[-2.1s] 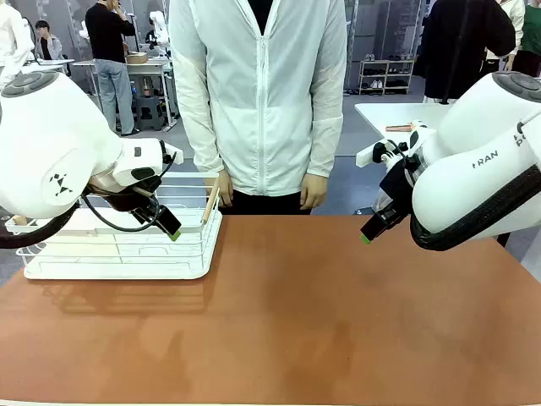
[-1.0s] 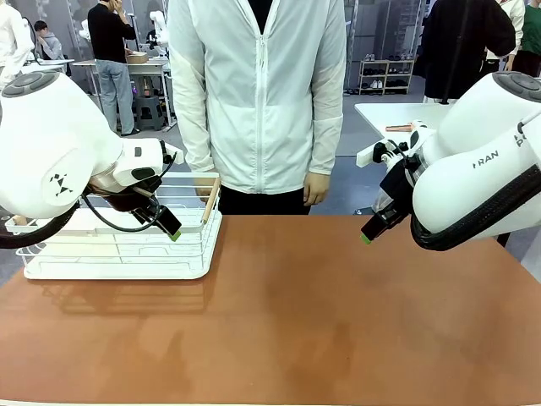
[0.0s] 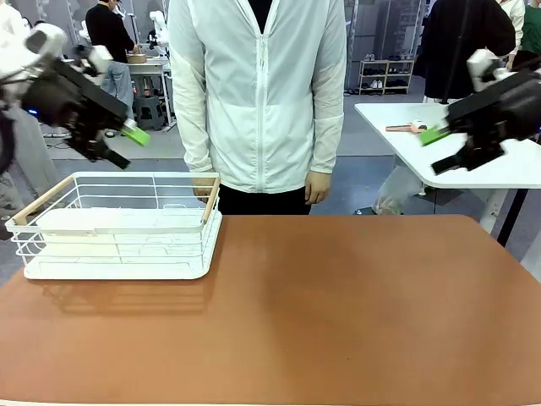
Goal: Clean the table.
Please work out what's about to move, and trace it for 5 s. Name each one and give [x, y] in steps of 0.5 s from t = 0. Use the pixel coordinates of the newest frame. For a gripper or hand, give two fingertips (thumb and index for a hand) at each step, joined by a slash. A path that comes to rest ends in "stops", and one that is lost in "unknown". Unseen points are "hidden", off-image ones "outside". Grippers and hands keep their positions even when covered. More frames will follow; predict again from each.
pink lint roller: [410, 128] [410, 128] [410, 128] [410, 128] [410, 128] [410, 128] [410, 128] [410, 128] [418, 111] [341, 124] [261, 114]
hand on the left: [216, 195]/[211, 203] [216, 195]/[211, 203] [216, 195]/[211, 203] [216, 195]/[211, 203] [219, 198]/[214, 206] [224, 203]/[220, 210] [252, 207]/[247, 213] [304, 187]/[298, 194] [320, 183]/[314, 189] [330, 127]/[325, 134] [261, 113]/[256, 120]
hand on the right: [306, 197]/[307, 204] [305, 198]/[306, 204] [305, 198]/[306, 205] [305, 199]/[306, 205] [306, 194]/[307, 200] [308, 185]/[308, 192] [358, 135]/[366, 140] [389, 126]/[402, 128] [418, 108]/[409, 114] [352, 108]/[349, 116] [263, 93]/[261, 103]
robot's left gripper: [141, 145]/[124, 167] [14, 131]/[9, 168] outside outside stops
robot's right gripper: [435, 170]/[426, 140] [534, 186]/[538, 138] outside stops

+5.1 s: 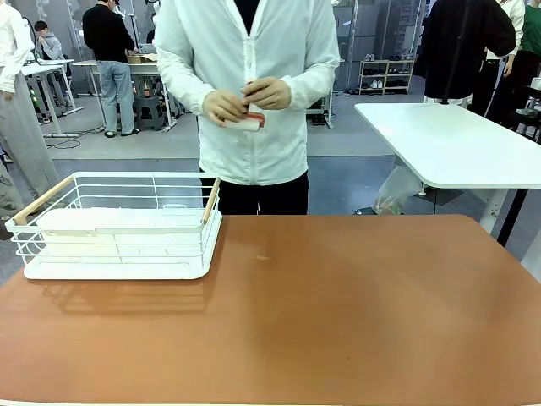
pink lint roller: [245, 113] [155, 126] [148, 153] [142, 152] [131, 154] [122, 156] [121, 156] stops
hand on the left: [247, 110]/[242, 118] [149, 124]/[135, 137] [144, 144]/[130, 157] [137, 143]/[122, 158] [126, 145]/[111, 159] [117, 146]/[103, 161] [116, 146]/[102, 161] stops
hand on the right: [245, 90]/[243, 101] [313, 194]/[315, 201] [347, 201]/[348, 211] [329, 201]/[329, 212] stops
robot's left gripper: outside outside outside outside [6, 121]/outside [43, 105]/[22, 146] [72, 114]/[48, 154] [83, 122]/[58, 161] [94, 130]/[70, 168] [102, 136]/[80, 173] [107, 142]/[95, 165]

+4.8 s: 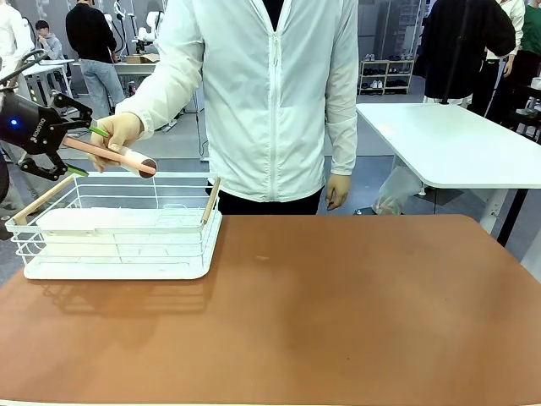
white wire dish rack: [118, 228] [118, 228] [118, 228] [118, 228] [118, 228] [118, 228] [118, 228] [118, 228] [127, 222] [192, 199] [294, 168]
hand on the left: [112, 148]/[99, 162] [116, 148]/[102, 163] [116, 148]/[102, 163] [93, 127]/[95, 138] [199, 163]/[195, 171] [209, 180]/[203, 189] [155, 183]/[147, 196] [104, 186]/[96, 202] [85, 182]/[76, 201] [143, 165]/[133, 187] [221, 147]/[212, 172]
hand on the right: [327, 200]/[328, 210] [325, 200]/[326, 210] [325, 200]/[326, 210] [325, 201]/[326, 211] [321, 203]/[323, 212] [298, 201]/[301, 214] [263, 198]/[266, 215] [231, 197]/[235, 218] [223, 197]/[228, 224] [275, 173]/[280, 199] [351, 141]/[359, 161]
robot's left gripper: [106, 140]/[89, 170] [103, 141]/[97, 154] stops

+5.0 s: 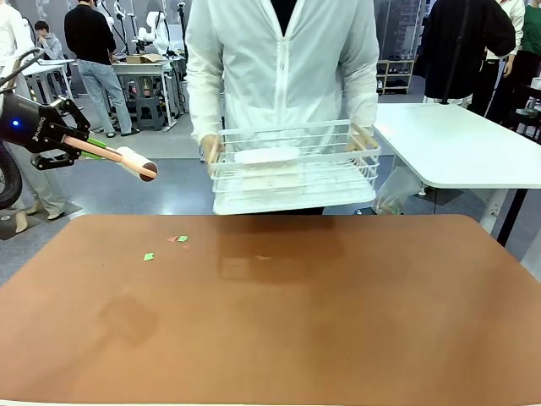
white wire dish rack: [294, 168] [307, 156] [306, 151] [301, 145] [281, 142] [275, 140] [275, 141] [275, 141] stops
pink lint roller: [118, 158] [118, 158] [118, 158] [118, 158] [118, 160] [110, 169] [105, 179] [104, 188] [105, 198] [108, 216] [113, 226]
hand on the left: [221, 147]/[212, 172] [231, 140]/[225, 169] [231, 133]/[225, 163] [227, 128]/[221, 158] [211, 123]/[206, 155] [208, 119]/[202, 151] stops
hand on the right: [351, 141]/[359, 161] [356, 134]/[362, 151] [356, 133]/[362, 149] [351, 132]/[358, 146] [330, 127]/[337, 140] [326, 126]/[333, 141] [327, 127]/[334, 142] [326, 127]/[333, 142] [325, 128]/[333, 142] stops
robot's left gripper: [103, 147]/[99, 155] [103, 147]/[99, 155] [103, 147]/[99, 155] [103, 147]/[99, 155] [104, 146]/[99, 154] [102, 153]/[95, 159] [96, 169]/[88, 172] [98, 174]/[91, 177] [99, 181]/[92, 183] [101, 202]/[95, 205] [107, 211]/[100, 214]

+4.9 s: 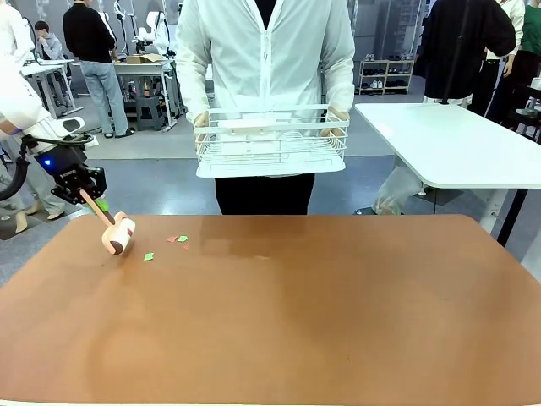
pink lint roller: [112, 225] [121, 229] [136, 231] [156, 232] [176, 233] [187, 235] [179, 216] [167, 193] [152, 184] [94, 181] [64, 185]
green paper scrap: [149, 256] [149, 256] [149, 256] hidden hidden [205, 259] [195, 242] [181, 220] [163, 213] [94, 218] [58, 224]
green paper scrap: [183, 239] [183, 239] [183, 239] [183, 239] hidden [201, 228] [193, 209] [183, 185] [168, 178] [110, 179] [81, 183]
red paper scrap: [172, 239] [172, 239] [172, 239] hidden [192, 225] [206, 228] [202, 210] [192, 188] [178, 182] [120, 184] [90, 189]
robot's left gripper: [105, 210]/[99, 213] [115, 215]/[109, 218] [125, 217]/[119, 220] [146, 218]/[140, 222] [168, 221]/[163, 225] [178, 222]/[174, 226] [180, 213]/[176, 219] [158, 173]/[154, 179] [145, 168]/[139, 173] [93, 149]/[84, 151] [57, 172]/[47, 172]

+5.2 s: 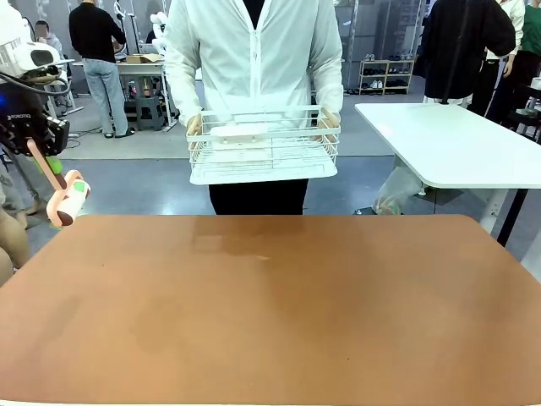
white wire dish rack: [263, 145] [263, 146] [259, 153] [251, 183] [250, 206] [249, 221] [249, 233] stops
green paper scrap: [56, 227] [56, 227] [56, 227] [56, 227] [56, 227] [56, 227] [56, 227] [56, 227] [56, 227] [56, 227] [72, 224]
hand on the left: [200, 126]/[194, 154] [200, 126]/[194, 154] [196, 129]/[189, 156] [186, 150]/[175, 173] [185, 169]/[174, 188] [189, 184]/[181, 199] [197, 196]/[192, 208] [216, 197]/[211, 207] [215, 193]/[209, 203] [203, 185]/[198, 194] [204, 184]/[200, 191]
hand on the right: [317, 133]/[325, 146] [317, 134]/[325, 147] [316, 135]/[324, 151] [315, 155]/[321, 171] [319, 173]/[325, 187] [325, 187]/[332, 199] [331, 198]/[337, 208] [329, 198]/[334, 208] [310, 192]/[314, 201] [282, 182]/[284, 190] [289, 180]/[291, 188]

